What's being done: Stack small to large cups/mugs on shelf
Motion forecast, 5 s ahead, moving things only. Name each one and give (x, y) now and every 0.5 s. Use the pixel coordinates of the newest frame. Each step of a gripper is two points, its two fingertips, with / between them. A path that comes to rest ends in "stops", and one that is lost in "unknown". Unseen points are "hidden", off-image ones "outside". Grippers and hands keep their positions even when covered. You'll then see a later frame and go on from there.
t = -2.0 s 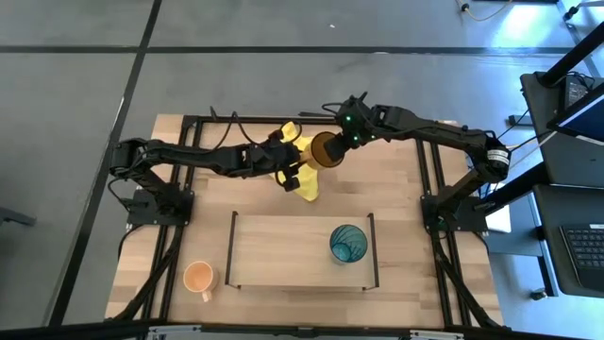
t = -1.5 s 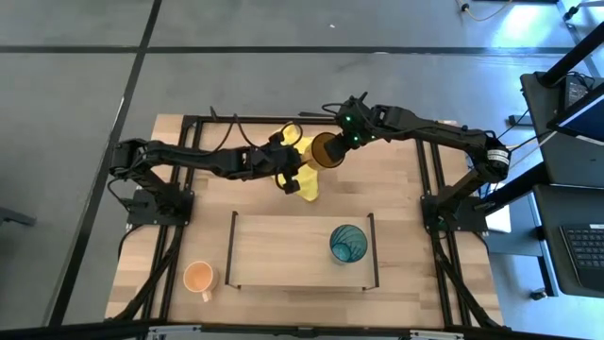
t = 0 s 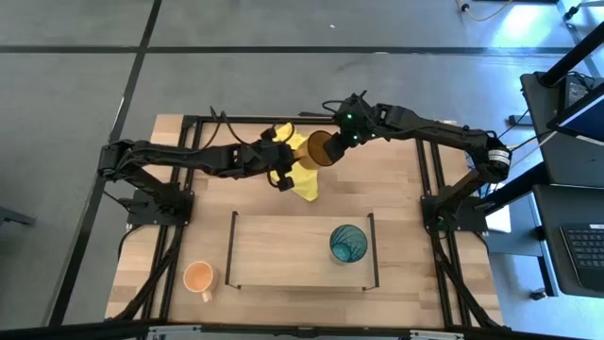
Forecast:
large mustard yellow mug: (315, 150) (312, 147) (301, 170) (302, 173) (296, 183) (291, 194) (293, 203) (296, 222) (294, 239) (288, 245) (289, 240)
robot's left gripper: (297, 152)/(299, 157) (294, 150)/(296, 155) (294, 153)/(296, 157) (294, 156)/(296, 160) (280, 148)/(283, 152) (281, 171)/(282, 176) (280, 182)/(281, 186) (284, 201)/(287, 206) (275, 221)/(278, 225) (271, 224)/(273, 229) (272, 218)/(275, 223)
robot's right gripper: (329, 143)/(331, 141) (325, 139)/(329, 136) (326, 135)/(331, 131) (329, 131)/(334, 127) (336, 126)/(341, 122) (329, 138)/(331, 136) (325, 170)/(325, 170) (324, 187)/(324, 187) (322, 203)/(322, 203) (317, 211)/(317, 211) (317, 219)/(317, 219)

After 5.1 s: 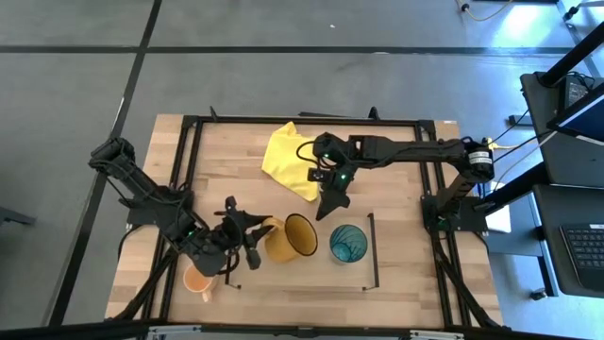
large mustard yellow mug: (290, 238) (296, 238) (295, 240) (296, 242) (297, 244) (297, 246) (297, 245) (297, 243) (298, 244) (300, 246) (301, 248)
robot's left gripper: (273, 217)/(276, 222) (279, 218)/(281, 223) (281, 215)/(283, 219) (281, 216)/(283, 220) (281, 214)/(284, 218) (284, 218)/(286, 221) (284, 215)/(286, 219) (283, 212)/(285, 215) (287, 213)/(289, 216) (288, 215)/(290, 218) (289, 219)/(291, 223)

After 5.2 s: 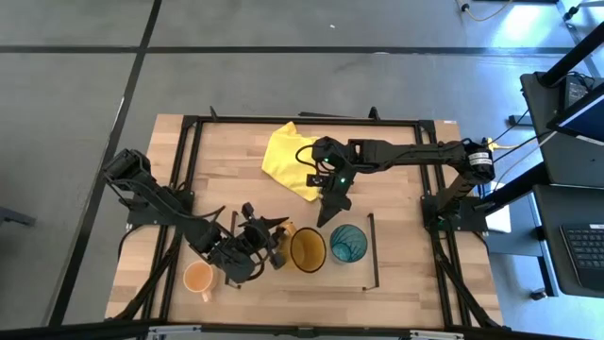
large mustard yellow mug: (302, 248) (302, 250) (302, 252) (300, 254) (298, 256) (295, 258) (295, 259) (291, 258) stops
robot's left gripper: (289, 219)/(291, 222) (290, 222)/(292, 225) (290, 222)/(292, 225) (290, 221)/(292, 225) (287, 222)/(291, 228) (282, 230)/(285, 236) (281, 235)/(284, 241) (272, 233)/(274, 239) (269, 239)/(271, 245) (267, 238)/(269, 245) (261, 236)/(263, 243)

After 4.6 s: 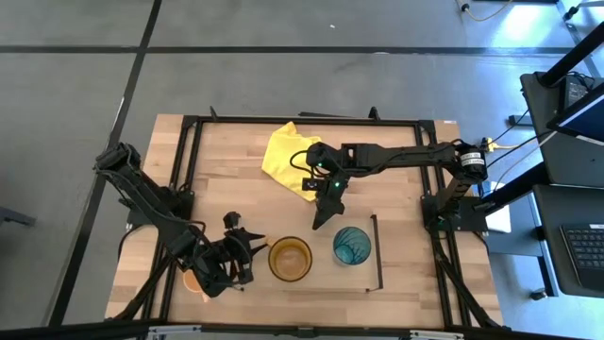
robot's left gripper: (266, 237)/(268, 244) (261, 235)/(263, 242) (260, 231)/(262, 238) (259, 229)/(261, 236) (259, 225)/(260, 232) (258, 226)/(259, 233) (257, 223)/(259, 230) (259, 213)/(260, 219) (266, 224)/(266, 231) (269, 231)/(269, 238) (266, 238)/(266, 245)
robot's right gripper: (314, 230)/(314, 230) (314, 230)/(314, 230) (312, 227)/(312, 227) (320, 213)/(320, 212) (342, 245)/(342, 245) (339, 304)/(339, 303) (310, 327)/(310, 326) (282, 319)/(282, 318) (275, 304)/(275, 304) (280, 299)/(281, 299) (286, 292)/(287, 292)

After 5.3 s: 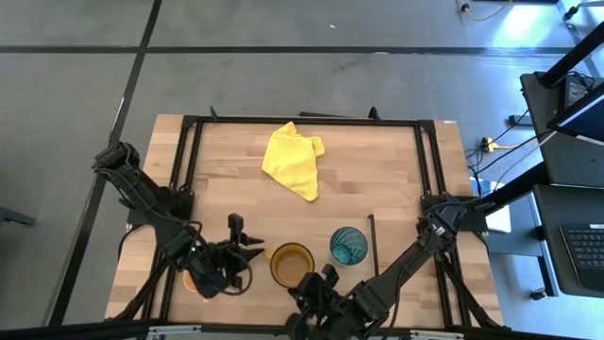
robot's left gripper: (264, 242)/(264, 249) (262, 246)/(262, 253) (259, 255)/(258, 262) (264, 237)/(265, 243) (268, 242)/(268, 248) (259, 244)/(259, 250) (238, 245)/(238, 251) (199, 275)/(199, 280) (175, 263)/(178, 266) (185, 259)/(189, 263) (188, 260)/(192, 263)
robot's right gripper: (288, 289)/(288, 289) (286, 285)/(286, 285) (288, 286)/(288, 286) (287, 290)/(287, 290) (291, 289)/(291, 289) (277, 297)/(278, 294) (276, 284)/(278, 279) (279, 290)/(281, 284) (280, 289)/(282, 283) (283, 294)/(284, 288) (288, 304)/(289, 298)

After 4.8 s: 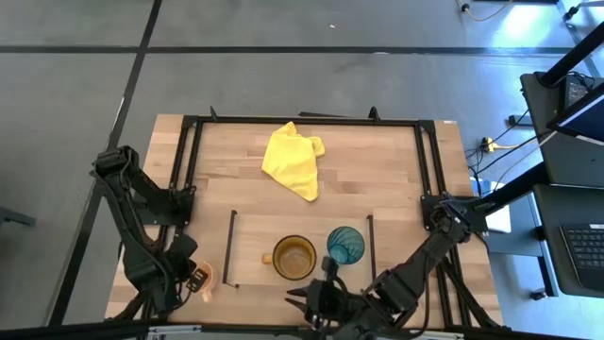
small peach mug: (200, 279) (198, 276) (197, 274) (181, 276) (201, 262) (220, 247) (234, 240) (239, 243) (243, 246) (248, 248) (254, 248)
robot's left gripper: (188, 263)/(192, 266) (189, 261)/(194, 264) (192, 262)/(192, 262) (186, 263)/(186, 263) (222, 240)/(222, 240) (246, 227)/(246, 227) (257, 234)/(257, 234) (265, 238)/(265, 238) (262, 238)/(262, 239) (266, 238)/(263, 240) (267, 235)/(263, 239)
robot's right gripper: (285, 300)/(287, 294) (289, 306)/(290, 300) (290, 302)/(291, 296) (287, 301)/(289, 295) (286, 298)/(287, 292) (284, 289)/(287, 284) (284, 286)/(287, 281) (288, 284)/(290, 279) (284, 283)/(287, 278) stops

